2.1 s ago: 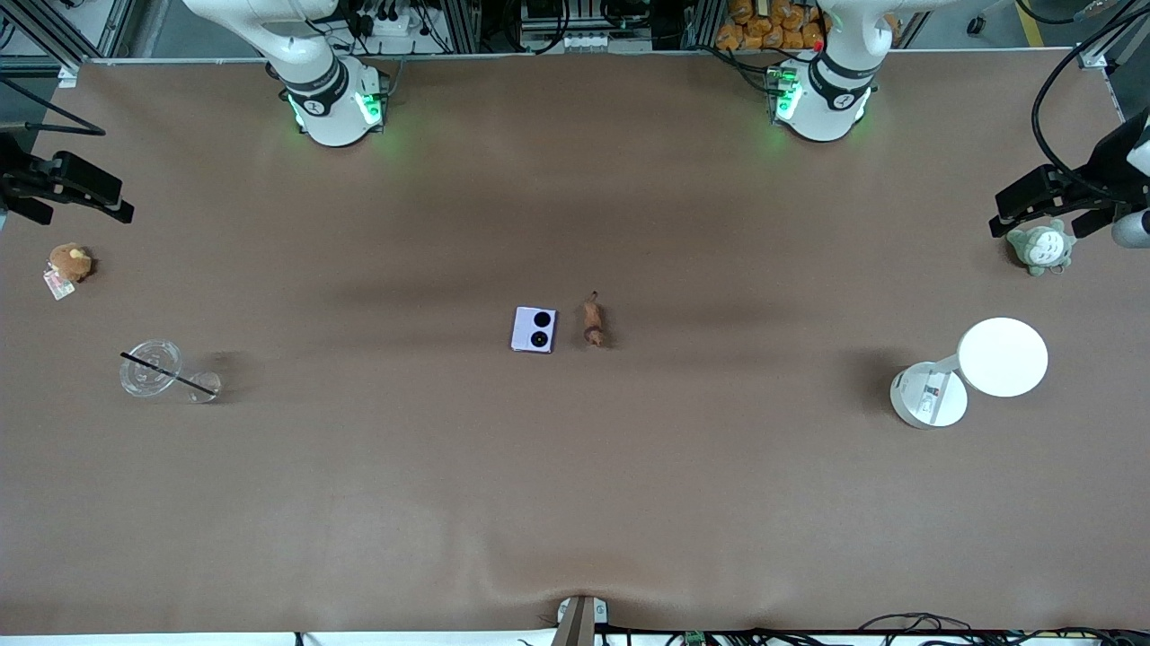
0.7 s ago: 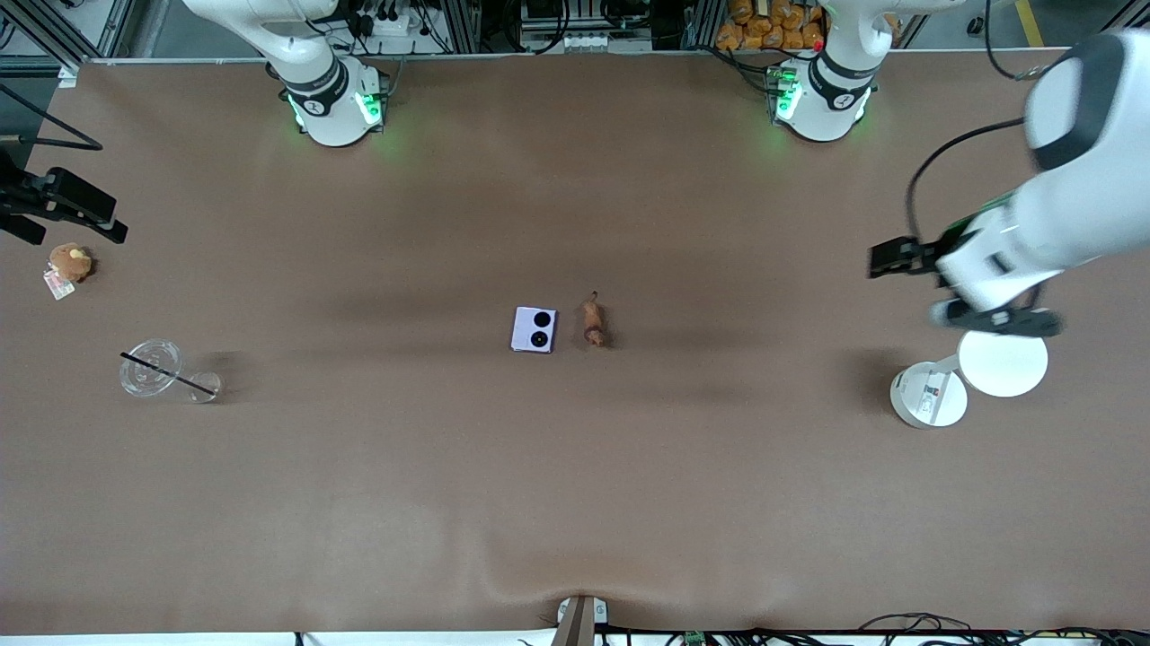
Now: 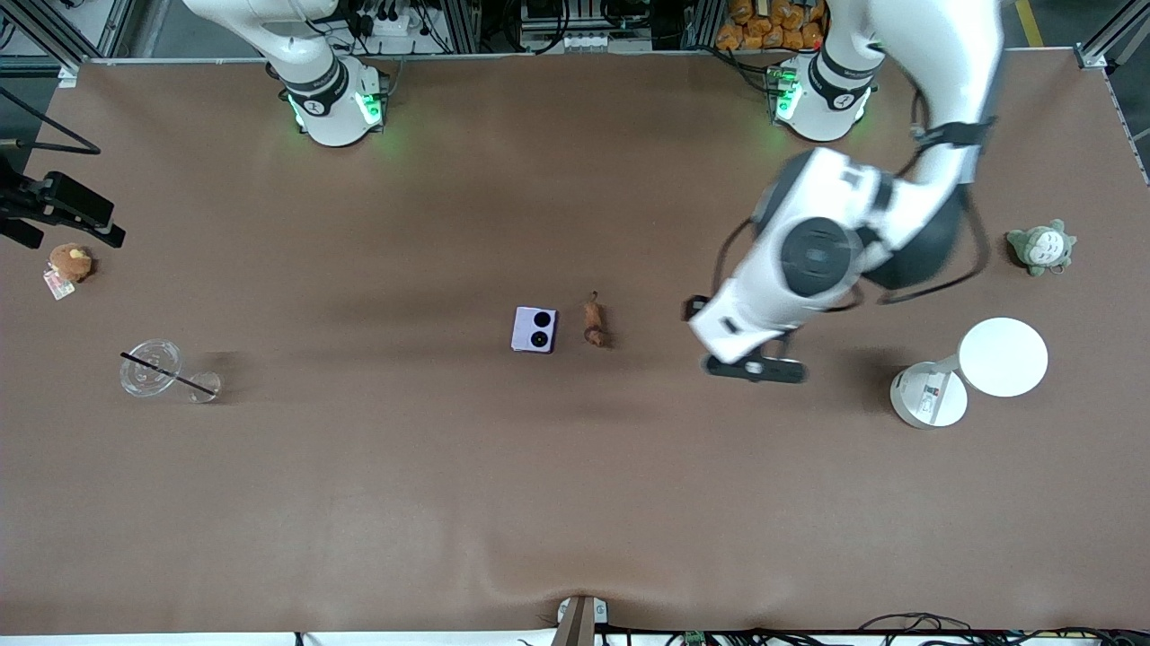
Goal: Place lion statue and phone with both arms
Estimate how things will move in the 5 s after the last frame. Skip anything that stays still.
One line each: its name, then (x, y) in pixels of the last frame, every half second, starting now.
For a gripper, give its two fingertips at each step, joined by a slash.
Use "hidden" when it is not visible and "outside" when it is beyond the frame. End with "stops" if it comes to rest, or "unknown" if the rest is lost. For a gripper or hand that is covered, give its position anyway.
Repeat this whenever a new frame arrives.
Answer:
robot's left gripper: (699, 323)/(757, 328) (602, 329)/(655, 327) (564, 331)/(612, 329) (574, 327)/(613, 324) (590, 328)/(607, 327) (625, 336)/(644, 335) (700, 355)/(719, 354) (766, 374)/(786, 375) (823, 397)/(842, 400) (842, 402)/(861, 406) (843, 404)/(862, 408)
robot's right gripper: (45, 242)/(121, 241) (48, 246)/(124, 245) (37, 256)/(114, 255) (78, 263)/(153, 258) (266, 274)/(336, 265) (414, 308)/(474, 301) (462, 333)/(515, 328) (500, 341)/(548, 337) (505, 336)/(551, 332) stops

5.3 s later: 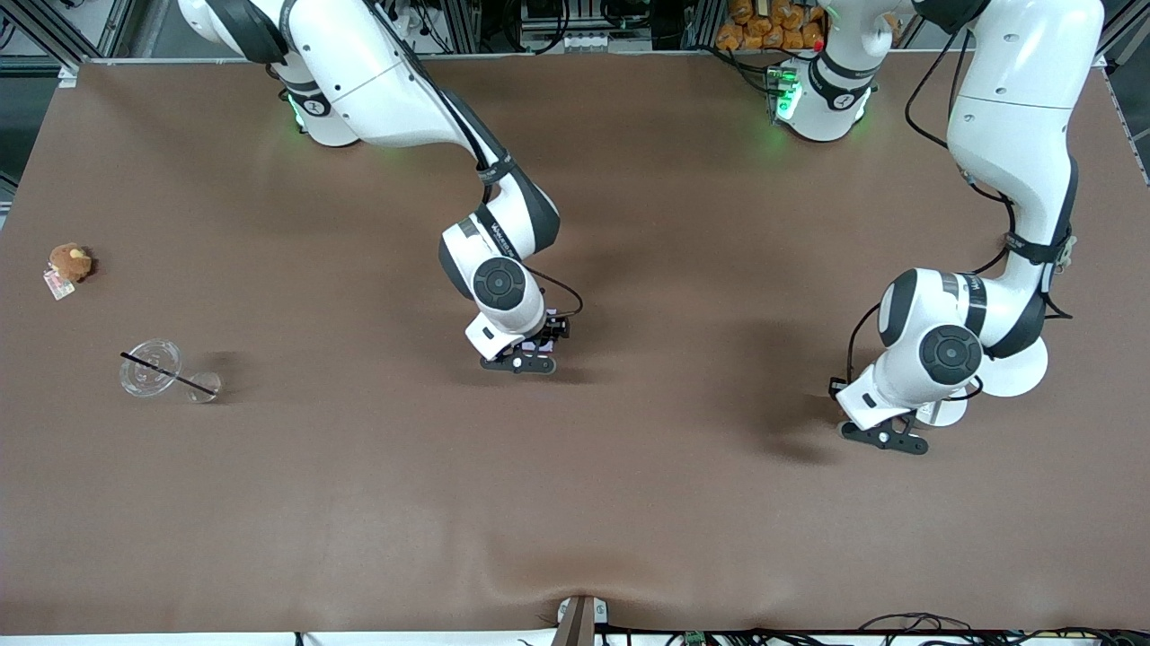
lavender folded phone: (534, 328) (515, 346) (360, 384) (285, 405) (258, 409) (258, 405) stops
robot's left gripper: (846, 404)/(865, 408) (834, 402)/(881, 412) (840, 394)/(897, 407) (866, 389)/(931, 401) (930, 325)/(1002, 332) (942, 261)/(1018, 265) (944, 226)/(1020, 230) (981, 226)/(1059, 229) (1005, 223)/(1084, 225) stops
robot's right gripper: (514, 333)/(553, 335) (492, 346)/(532, 350) (335, 388)/(379, 393) (239, 416)/(282, 415) (237, 416)/(278, 416) (238, 408)/(278, 410) (236, 407)/(282, 408) (196, 417)/(248, 417) (135, 383)/(195, 382) (66, 296)/(135, 294) (44, 213)/(119, 212)

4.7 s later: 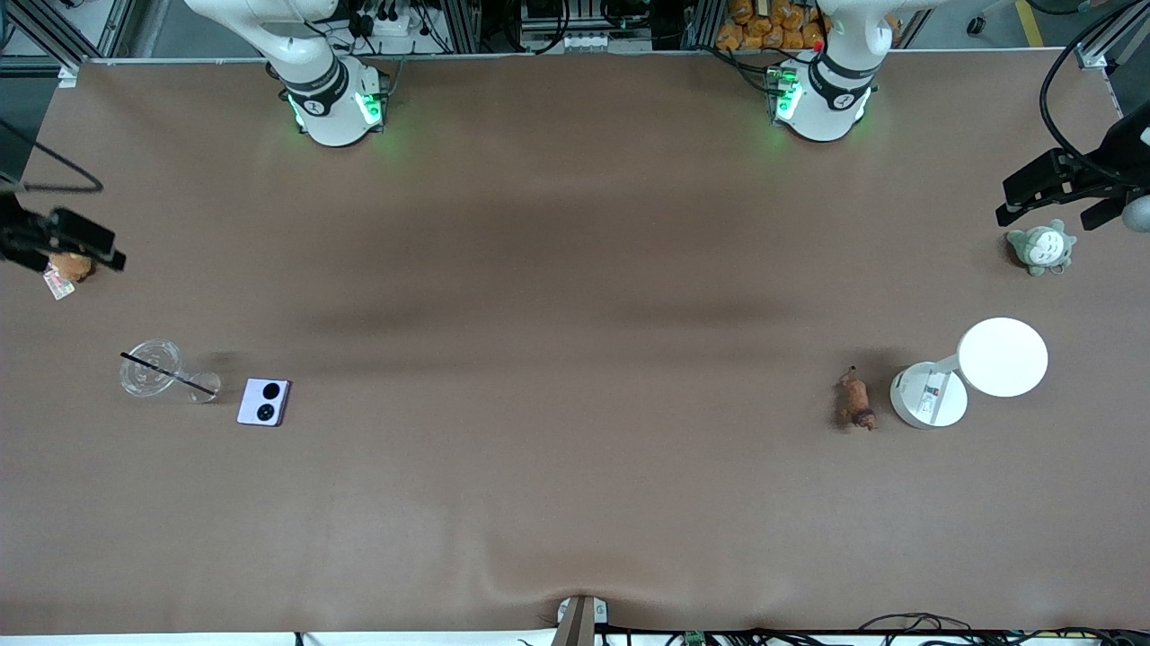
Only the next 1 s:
robot's right gripper: (51, 266)/(122, 264) (41, 201)/(116, 200) (41, 201)/(115, 200)

